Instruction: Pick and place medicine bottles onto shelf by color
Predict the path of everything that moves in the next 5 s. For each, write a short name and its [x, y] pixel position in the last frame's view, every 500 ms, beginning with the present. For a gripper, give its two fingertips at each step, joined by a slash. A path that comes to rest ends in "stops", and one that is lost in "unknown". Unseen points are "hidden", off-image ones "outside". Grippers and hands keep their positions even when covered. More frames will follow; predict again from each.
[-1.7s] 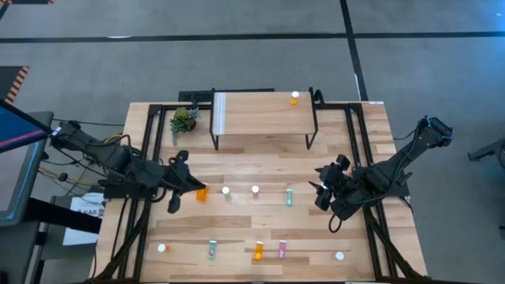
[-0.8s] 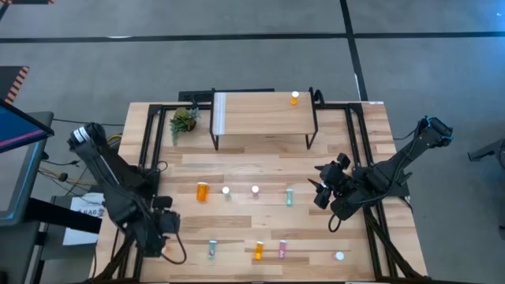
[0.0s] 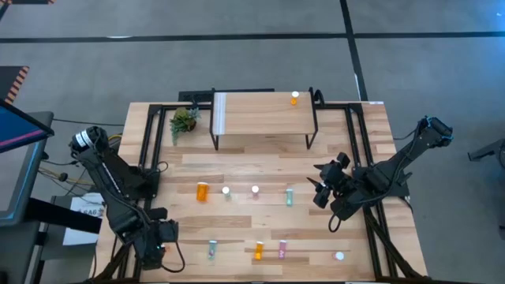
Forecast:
small orange medicine bottle with white cap: [164, 248] [164, 248] hidden hidden hidden hidden [159, 248] hidden hidden hidden [192, 223]
robot's left gripper: [166, 239]/[165, 251] [172, 245]/[170, 257] [168, 244]/[166, 256] [164, 243]/[162, 255] [164, 241]/[162, 253] [167, 233]/[165, 244] [166, 240]/[164, 251] [166, 241]/[163, 251] [163, 243]/[160, 255] [164, 246]/[162, 252] [193, 216]/[192, 223]

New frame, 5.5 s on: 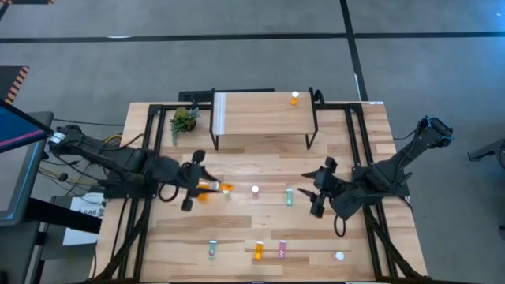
small orange medicine bottle with white cap: [225, 187] [240, 182] [248, 183] [255, 183] [259, 184] [259, 184] [260, 183] [260, 182] stops
robot's left gripper: [222, 181]/[220, 188] [237, 178]/[236, 185] [244, 178]/[243, 185] [255, 181]/[254, 188] [256, 181]/[255, 188] [256, 181]/[254, 188] [256, 181]/[254, 188] [255, 175]/[254, 185] [241, 171]/[240, 182] [251, 166]/[249, 180] [264, 168]/[263, 184]
robot's right gripper: [296, 189]/[301, 175] [274, 197]/[277, 183] [283, 179]/[285, 167] [285, 182]/[285, 169] [268, 188]/[269, 175] [263, 192]/[262, 178] [262, 189]/[262, 181] [262, 188]/[262, 181] [265, 186]/[265, 179] stops

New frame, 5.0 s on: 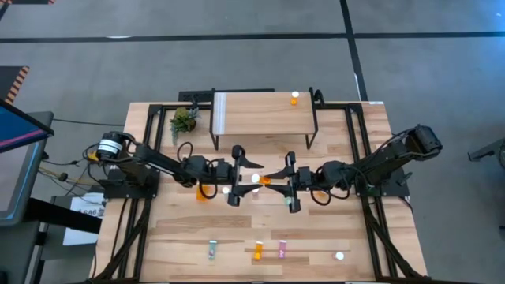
small orange medicine bottle with white cap: [261, 179] [261, 177] [260, 177] [260, 177] [260, 176] [260, 176] [260, 177] [258, 185] [253, 201] [247, 219] [247, 219]
pink medicine bottle with white cap: [255, 192] [255, 192] [255, 192] [255, 192] [255, 192] [255, 192] [255, 192] [255, 192] [263, 192] [272, 192] [272, 192]
robot's left gripper: [264, 168]/[263, 184] [263, 172]/[262, 184] [263, 172]/[262, 184] [263, 172]/[262, 184] [263, 173]/[262, 184] [263, 174]/[263, 183] [264, 174]/[263, 182] [265, 172]/[264, 181] [265, 173]/[264, 181] [248, 174]/[247, 182] [239, 172]/[238, 175]

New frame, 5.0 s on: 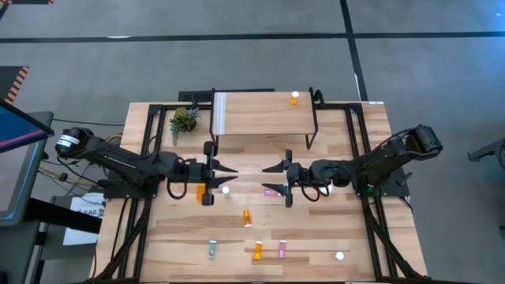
robot's left gripper: [238, 172]/[238, 175] [239, 174]/[239, 177] [241, 167]/[241, 170] [242, 163]/[241, 166] [236, 164]/[236, 167] [203, 159]/[203, 161] stops
robot's right gripper: [262, 184]/[262, 170] [262, 184]/[262, 171] [264, 188]/[267, 175] [262, 199]/[265, 186] [251, 211]/[254, 198] [248, 222]/[252, 209] [244, 234]/[248, 222] [245, 226]/[252, 216] [245, 229]/[252, 218] [246, 228]/[253, 218] [255, 222]/[263, 213]

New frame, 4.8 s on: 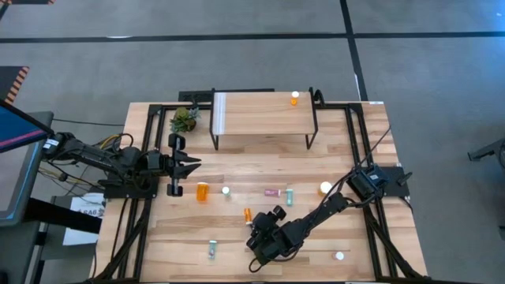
robot's right gripper: [252, 224]/[260, 215] [258, 219]/[267, 211] [248, 224]/[256, 215] [247, 223]/[256, 213] [248, 223]/[256, 214] [248, 222]/[256, 214] [250, 221]/[255, 215] [250, 220]/[254, 216] [250, 222]/[254, 217] [252, 220]/[253, 214] [249, 208]/[250, 202]

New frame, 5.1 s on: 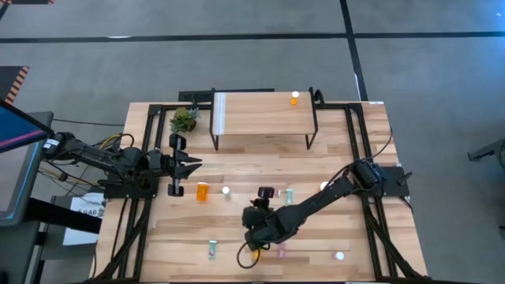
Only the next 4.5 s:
robot's right gripper: [251, 205]/[252, 199] [258, 206]/[259, 200] [261, 212]/[262, 205] [260, 213]/[258, 201] [255, 213]/[252, 200] [249, 217]/[246, 203] [255, 211]/[252, 198] [257, 214]/[253, 203] [253, 215]/[250, 206] [251, 218]/[247, 207]

